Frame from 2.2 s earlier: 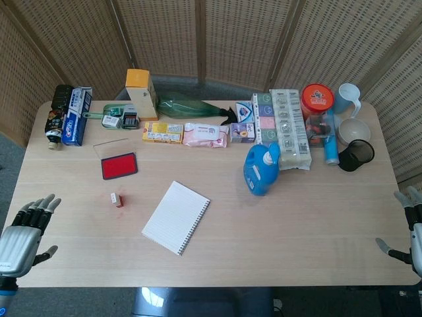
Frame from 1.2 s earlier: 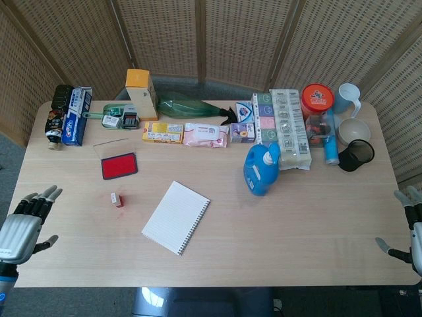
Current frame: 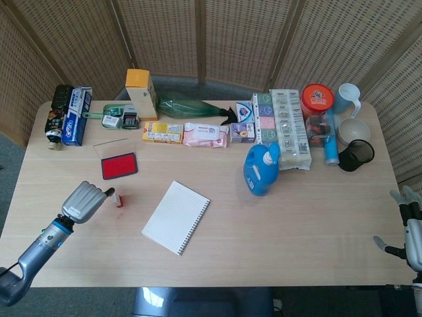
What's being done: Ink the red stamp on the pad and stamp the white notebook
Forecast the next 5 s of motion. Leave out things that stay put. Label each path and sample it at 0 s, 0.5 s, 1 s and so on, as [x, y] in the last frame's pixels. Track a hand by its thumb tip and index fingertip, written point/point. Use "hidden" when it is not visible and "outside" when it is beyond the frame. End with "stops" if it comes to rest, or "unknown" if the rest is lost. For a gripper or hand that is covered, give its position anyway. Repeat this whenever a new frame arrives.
small red and white stamp: [117, 199] [117, 199] [117, 199] [117, 199] [117, 199] [112, 189] [106, 173] [107, 163] [109, 167] [108, 166] [112, 164]
left robot hand: [100, 204]/[113, 193] [105, 203]/[116, 193] [110, 201]/[120, 192] [114, 200]/[123, 193] [114, 199]/[122, 193] [110, 189]/[117, 183] [104, 172]/[111, 166] [105, 163]/[113, 157] [107, 166]/[114, 160] [106, 165]/[113, 160] [111, 164]/[119, 158]

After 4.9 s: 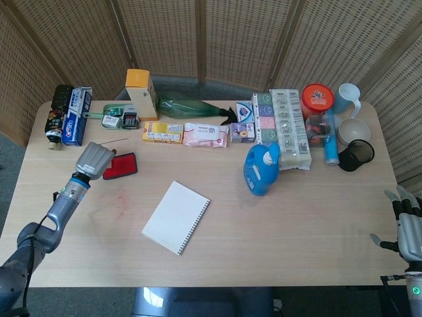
small red and white stamp: [107, 162] [134, 173] [175, 208] [176, 211] [176, 211] [176, 209] [159, 198] [136, 188] [130, 196] [132, 199] [133, 199]
left robot hand: [105, 162]/[113, 156] [133, 173]/[140, 167] [173, 210]/[183, 206] [174, 213]/[184, 210] [174, 213]/[184, 211] [174, 211]/[185, 209] [159, 200]/[169, 196] [136, 189]/[145, 183] [128, 196]/[137, 191] stops

